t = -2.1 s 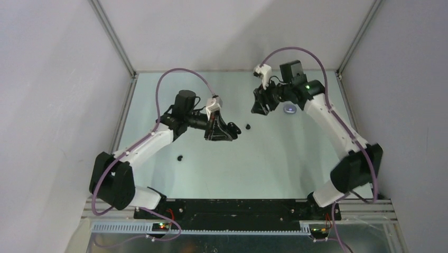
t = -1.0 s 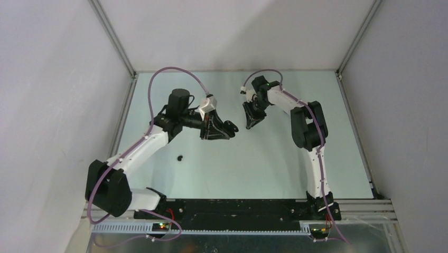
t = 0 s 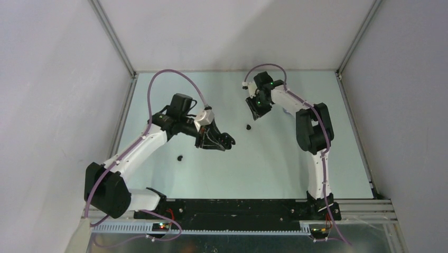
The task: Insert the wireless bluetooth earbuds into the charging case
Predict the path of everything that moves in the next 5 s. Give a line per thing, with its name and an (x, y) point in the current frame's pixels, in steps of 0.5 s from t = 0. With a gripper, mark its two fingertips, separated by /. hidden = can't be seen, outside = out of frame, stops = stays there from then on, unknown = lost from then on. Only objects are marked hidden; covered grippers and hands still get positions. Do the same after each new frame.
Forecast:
robot's right gripper: (255, 119)/(259, 117) (249, 124)/(253, 121) (250, 130)/(253, 127) (245, 130)/(248, 128) (256, 124)/(259, 121) (252, 128)/(255, 125) (248, 130)/(251, 128) (245, 132)/(248, 128) (246, 134)/(248, 126) (245, 136)/(245, 129) (245, 137)/(245, 130)

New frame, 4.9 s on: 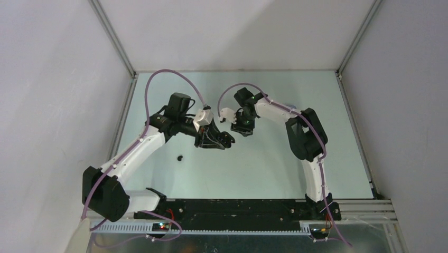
robot's right gripper: (244, 136)/(245, 129) (246, 136)/(246, 129) (246, 133)/(246, 128) (246, 125)/(246, 121) (245, 123)/(246, 120) (248, 128)/(248, 124) (244, 123)/(244, 119) (240, 126)/(242, 123) (241, 129)/(243, 126) stops

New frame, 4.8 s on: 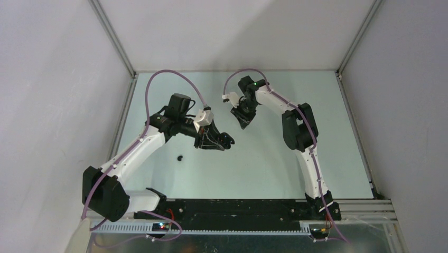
black charging case: (226, 140) (226, 140) (226, 140) (226, 140) (226, 140) (226, 140) (226, 140) (226, 140) (226, 140) (228, 137) (230, 132)
robot's left gripper: (227, 144)/(225, 149) (227, 144)/(225, 149) (227, 144)/(225, 149) (227, 144)/(225, 149) (227, 144)/(225, 149) (227, 144)/(225, 149) (227, 144)/(225, 149) (227, 144)/(225, 149) (227, 144)/(225, 149) (228, 142)/(226, 147) (233, 134)/(232, 138)
robot's right gripper: (243, 128)/(245, 125) (243, 128)/(245, 125) (243, 128)/(245, 124) (244, 124)/(246, 121) (244, 122)/(245, 121) (244, 124)/(245, 122) (243, 125)/(245, 122) (244, 123)/(244, 123) (250, 111)/(250, 111) (259, 111)/(259, 111) (242, 129)/(242, 129)

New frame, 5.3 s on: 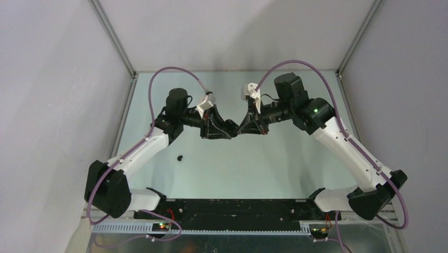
robot's right gripper: (237, 131)/(237, 131) (234, 133)/(234, 133) (234, 131)/(234, 131) (235, 132)/(235, 132) (233, 134)/(233, 134) (233, 133)/(233, 133) (231, 134)/(231, 134) (229, 137)/(229, 136) (228, 137)/(229, 129) (237, 136)/(237, 135) (232, 137)/(232, 137)

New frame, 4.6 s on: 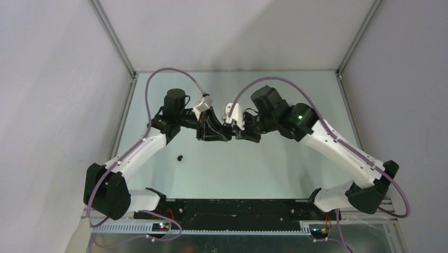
black charging case: (227, 131) (227, 131) hidden (190, 106) (163, 112) (159, 119) (160, 121) (161, 122) (161, 122) (164, 124) (177, 110)
black earbud: (180, 158) (180, 158) (180, 158) (180, 158) (180, 158) (180, 158) (180, 158) (180, 158) (180, 158) (206, 140) (237, 128)
robot's left gripper: (229, 135)/(228, 139) (229, 135)/(228, 139) (228, 136)/(227, 140) (201, 113)/(202, 117) (161, 113)/(164, 117) (162, 121)/(164, 125) (163, 123)/(165, 127) (163, 124)/(166, 128) (163, 124)/(166, 128) (165, 126)/(168, 130) (180, 112)/(181, 116)
robot's right gripper: (236, 137)/(236, 137) (232, 137)/(232, 137) (232, 138)/(232, 138) (247, 121)/(255, 96) (204, 124)/(208, 112) (181, 154)/(188, 144) (179, 160)/(185, 151) (178, 163)/(183, 155) (179, 160)/(181, 156) (196, 149)/(198, 146) (243, 120)/(244, 118)

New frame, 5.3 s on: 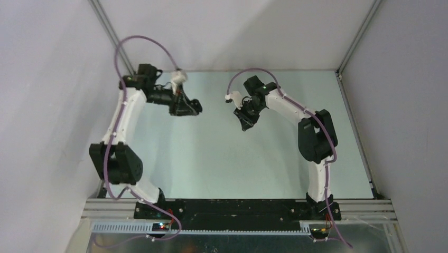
black charging case: (195, 106) (197, 104) (205, 119) (210, 124) (215, 126) (219, 128) stops
black earbud: (244, 129) (247, 133) (257, 136) (261, 138) stops
robot's left gripper: (197, 111)/(197, 114) (199, 104)/(201, 108) (209, 123)/(210, 128) (212, 127)/(213, 131) (218, 127)/(218, 131) (221, 132)/(222, 136) stops
robot's right gripper: (244, 129)/(245, 127) (247, 133)/(247, 130) (258, 136)/(257, 126) (256, 116)/(259, 104) (228, 124)/(232, 106) (220, 130)/(227, 113) (226, 123)/(233, 106) (246, 115)/(257, 101) (261, 143)/(271, 138) (269, 136)/(272, 135) (268, 134)/(271, 132)

